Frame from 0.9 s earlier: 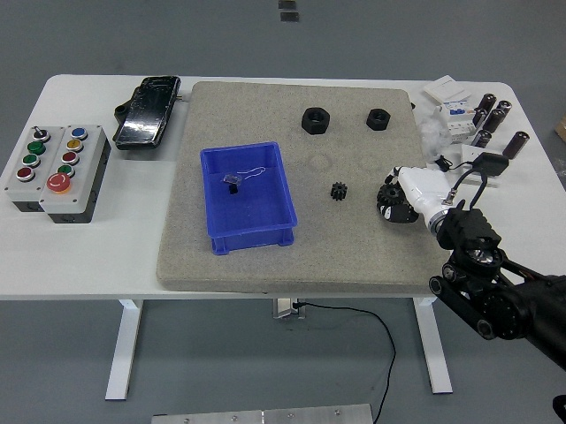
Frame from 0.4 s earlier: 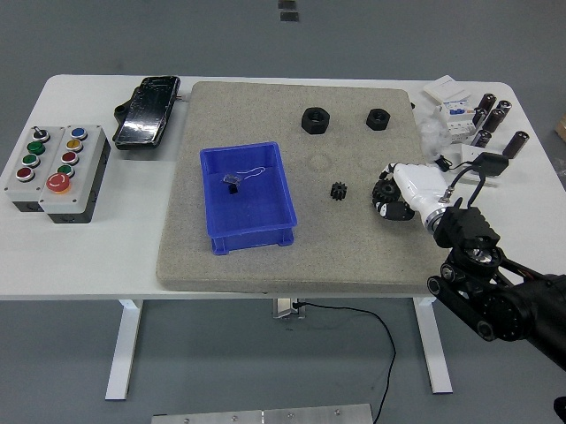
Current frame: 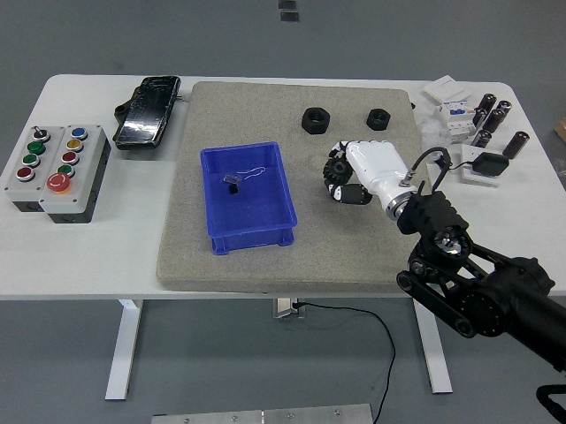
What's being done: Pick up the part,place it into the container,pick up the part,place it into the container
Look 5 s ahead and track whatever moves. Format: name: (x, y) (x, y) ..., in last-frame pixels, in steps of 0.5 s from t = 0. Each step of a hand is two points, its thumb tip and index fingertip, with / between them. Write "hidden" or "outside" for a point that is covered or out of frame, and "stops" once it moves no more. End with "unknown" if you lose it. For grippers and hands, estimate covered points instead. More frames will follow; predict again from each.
large black gear: (337, 170) (266, 182) (231, 191) (210, 200) stops
small black gear: hidden hidden hidden (339, 191) (339, 191) (339, 191) (339, 191) (340, 192) (341, 193) (308, 177) (248, 178)
blue plastic bin: (248, 197) (248, 197) (238, 199) (232, 200) stops
small component with white wire: (237, 180) (237, 180) (231, 181) (227, 181) stops
white and black robot hand: (331, 187)/(332, 154) (264, 203)/(256, 164) (262, 205)/(257, 160) (287, 186)/(291, 140) (311, 196)/(317, 156) (329, 201)/(334, 173) (335, 202)/(337, 180) (336, 204)/(337, 183) (337, 204)/(339, 183) (305, 187)/(305, 168) (248, 193)/(243, 168)

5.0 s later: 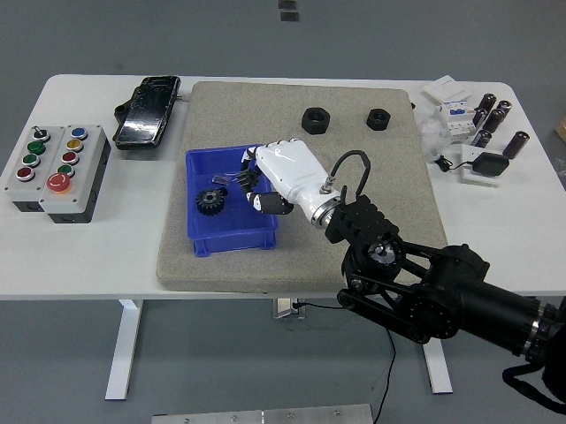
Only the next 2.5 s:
small black gear: (248, 178) (243, 204) (249, 208) stops
white and black robot hand: (248, 193)/(243, 168) (257, 187)/(252, 145) (351, 135)/(366, 98) (464, 134)/(471, 110) (501, 141)/(493, 116) (512, 147)/(497, 120)

